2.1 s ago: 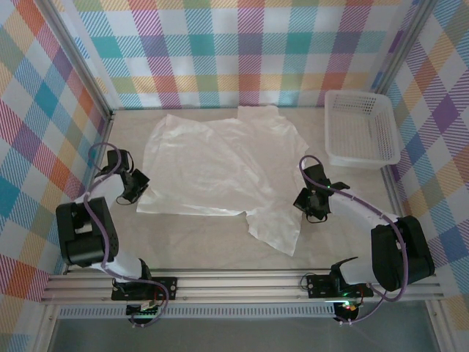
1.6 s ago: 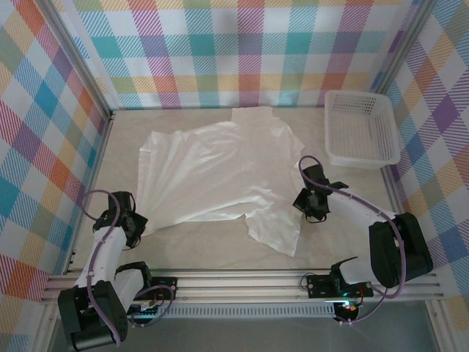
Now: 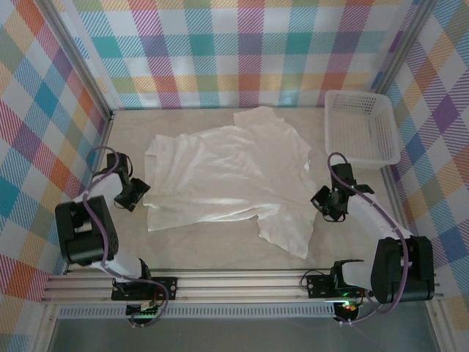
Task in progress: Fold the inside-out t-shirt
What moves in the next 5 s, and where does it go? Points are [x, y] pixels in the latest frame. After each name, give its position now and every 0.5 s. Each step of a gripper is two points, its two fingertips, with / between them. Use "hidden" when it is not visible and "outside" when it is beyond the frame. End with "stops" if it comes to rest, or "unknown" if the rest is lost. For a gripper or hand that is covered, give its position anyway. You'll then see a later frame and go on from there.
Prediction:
white t-shirt: [234, 178] [234, 179] [235, 181] [235, 178] [234, 171] [233, 168] [232, 165] [232, 180] [234, 200] stops
robot's left gripper: [135, 204]/[144, 193] [144, 233]/[153, 222] [144, 229]/[144, 229] [137, 224]/[137, 224] [137, 188]/[137, 188] [137, 190]/[145, 181] [171, 161]/[172, 161] [168, 185]/[168, 185] [154, 193]/[166, 184] [155, 189]/[169, 179] [155, 191]/[168, 181]
robot's right gripper: [318, 206]/[318, 207] [316, 207]/[316, 207] [318, 207]/[318, 208] [321, 211]/[321, 211] [318, 172]/[318, 172] [308, 163]/[315, 169] [295, 162]/[296, 162] [297, 184]/[297, 185] [309, 198]/[318, 203] [311, 242]/[320, 247] [287, 190]/[287, 190]

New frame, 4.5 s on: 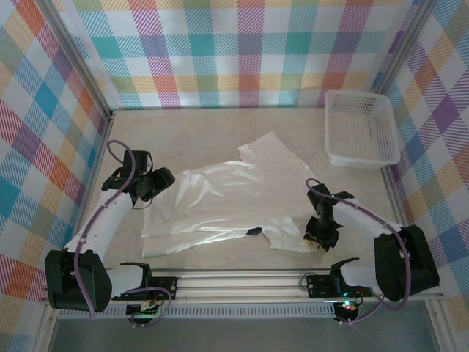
white t-shirt: [234, 200] [234, 199] [233, 198] [233, 196] [234, 194] stops
robot's left gripper: [155, 189]/[169, 179] [154, 191]/[168, 181] [144, 188]/[152, 182] [153, 177]/[159, 172] [156, 169]/[157, 169] [148, 160]/[149, 159] [143, 159]/[151, 151] [143, 161]/[153, 151] [148, 169]/[158, 160] [158, 161]/[159, 161] [153, 161]/[154, 161]
robot's right gripper: [310, 242]/[319, 247] [286, 184]/[286, 184] [283, 162]/[289, 165] [279, 180]/[283, 182] [283, 186]/[286, 187] [284, 186]/[290, 189] [292, 125]/[304, 130] [291, 154]/[299, 156] [292, 151]/[292, 151] [290, 153]/[290, 153] [300, 156]/[300, 156]

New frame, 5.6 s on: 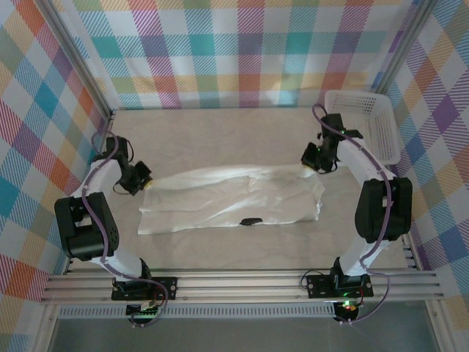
white t-shirt: [232, 198] [232, 204] [232, 205] [232, 205] [232, 205] [232, 205] [232, 205] [232, 205] [234, 196] [225, 186] [218, 180]
robot's left gripper: [148, 183]/[148, 183] [141, 194]/[141, 194] [140, 210]/[149, 200] [143, 202]/[153, 191] [144, 201]/[155, 189] [145, 195]/[158, 182] [146, 196]/[159, 183] [183, 206]/[183, 206] [195, 180]/[195, 180] [199, 136]/[201, 134] [199, 139]/[199, 138]
robot's right gripper: [306, 165]/[306, 165] [313, 176]/[313, 177] [307, 176]/[316, 182] [296, 173]/[300, 175] [285, 171]/[298, 174] [263, 179]/[268, 179] [281, 202]/[281, 202] [306, 190]/[306, 190] [292, 194]/[292, 194] [244, 221]/[246, 221] [246, 221]/[246, 221]

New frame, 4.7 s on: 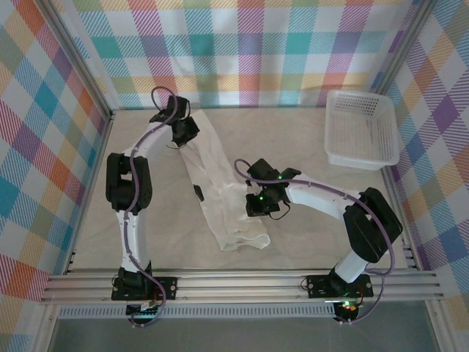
white t-shirt: [221, 182] [216, 179] [212, 177] [208, 175] [208, 175] [216, 179] [219, 171] [215, 145] [213, 146] [221, 165] [230, 183]
robot's left gripper: [191, 135]/[191, 135] [203, 133]/[204, 133] [197, 133]/[203, 127] [179, 184]/[191, 175] [198, 217]/[205, 212] [208, 221]/[208, 221] [206, 172]/[206, 172] [191, 132]/[191, 132] [174, 128]/[182, 121] [198, 175]/[205, 170] [210, 199]/[210, 199]
robot's right gripper: [250, 214]/[251, 214] [234, 219]/[235, 219] [227, 205]/[239, 201] [229, 209]/[233, 208] [229, 206]/[229, 206] [241, 217]/[241, 217] [236, 166]/[237, 166] [224, 129]/[225, 129] [242, 121]/[253, 123] [230, 163]/[238, 164] [244, 198]/[244, 198]

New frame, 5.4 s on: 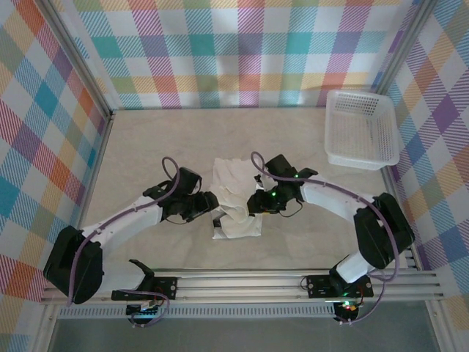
white t-shirt: [237, 198] [237, 198] [237, 196] [237, 196] [237, 195] [237, 192] [237, 192] [236, 191] [234, 187] [232, 183] [227, 186]
robot's left gripper: [201, 212]/[214, 205] [212, 197]/[213, 196] [223, 162]/[226, 160] [207, 147]/[216, 140] [201, 162]/[207, 158] [195, 172]/[208, 165] [206, 170]/[214, 168] [218, 143]/[218, 143] [205, 152]/[215, 145] [201, 150]/[211, 143] [194, 153]/[205, 147]
robot's right gripper: [249, 212]/[256, 212] [241, 206]/[243, 206] [253, 169]/[260, 174] [266, 159]/[272, 163] [238, 185]/[239, 185] [245, 155]/[248, 157] [249, 156]/[262, 157] [250, 165]/[255, 165] [257, 155]/[271, 159] [251, 152]/[261, 156] [247, 156]/[247, 156]

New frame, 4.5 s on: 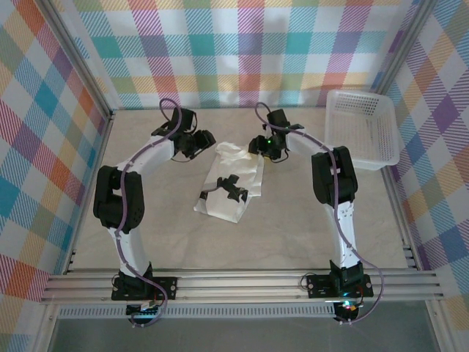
white t-shirt: [232, 183] [227, 186] [234, 187] [245, 191] [251, 194] [251, 194] [252, 194] [237, 166] [219, 154] [220, 170] [210, 181]
robot's left gripper: [201, 150]/[211, 143] [194, 153]/[205, 147] [203, 176]/[216, 172] [232, 205]/[241, 202] [201, 169]/[214, 167] [213, 172]/[225, 174] [228, 169]/[232, 170] [218, 136]/[219, 136] [208, 163]/[209, 163] [198, 178]/[199, 178] [185, 182]/[187, 181]
robot's right gripper: [251, 152]/[261, 155] [247, 156]/[247, 156] [253, 154]/[253, 154] [252, 156]/[252, 156] [251, 159]/[251, 159] [251, 158]/[251, 158] [251, 160]/[251, 160] [251, 136]/[251, 136] [247, 150]/[247, 150] [240, 164]/[240, 164] [226, 168]/[230, 169]

